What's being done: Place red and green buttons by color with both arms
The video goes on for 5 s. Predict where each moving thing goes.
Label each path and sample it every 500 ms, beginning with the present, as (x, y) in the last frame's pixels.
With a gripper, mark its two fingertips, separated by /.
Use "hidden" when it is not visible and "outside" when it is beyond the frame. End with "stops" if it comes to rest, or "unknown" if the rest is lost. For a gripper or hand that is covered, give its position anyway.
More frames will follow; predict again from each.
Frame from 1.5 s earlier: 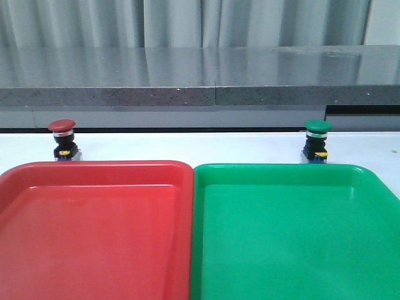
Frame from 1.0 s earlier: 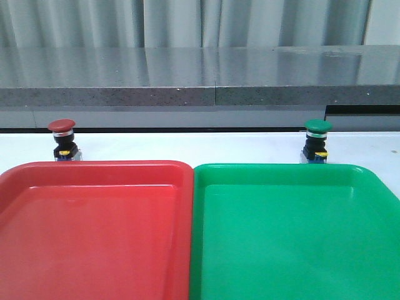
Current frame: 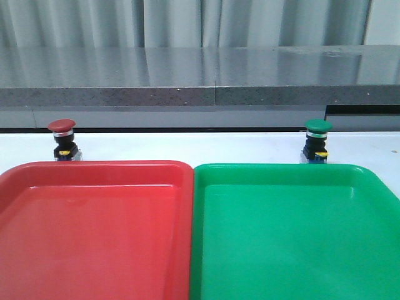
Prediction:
red push button: (65, 142) (65, 142) (65, 142) (65, 142) (65, 142) (65, 142) (65, 135) (64, 127) (66, 100) (67, 139) (68, 165)
robot's left gripper: outside outside outside outside (39, 90)/(83, 86) (61, 137)/(101, 135) (68, 146)/(98, 145) (73, 141)/(90, 140) (70, 85)/(90, 81) (77, 143)/(99, 138) (76, 172)/(98, 167)

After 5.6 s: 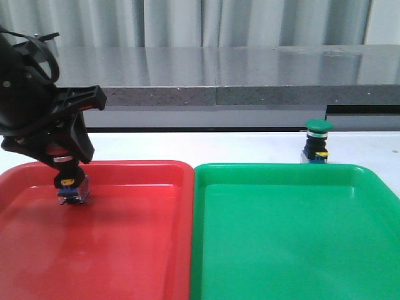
robot's left gripper: (77, 175)/(98, 170) (68, 184)/(108, 175) (48, 135)/(95, 124) outside outside stops

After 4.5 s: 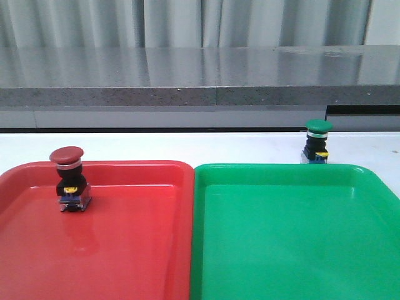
robot's right gripper: outside outside outside outside outside outside outside (352, 19)/outside (298, 97)/(338, 101) (296, 141)/(332, 144) (301, 135)/(323, 137)

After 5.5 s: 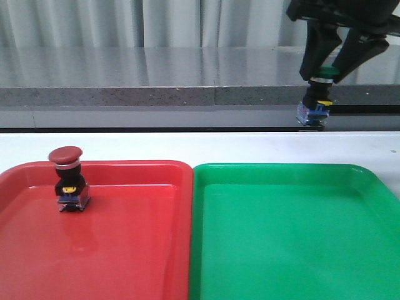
green push button: (317, 97) (300, 152) (300, 178) stops
robot's right gripper: (297, 85)/(322, 88) (279, 139)/(306, 142) (281, 167)/(307, 169) (273, 155)/(316, 159) (328, 31)/(376, 32) outside outside stops

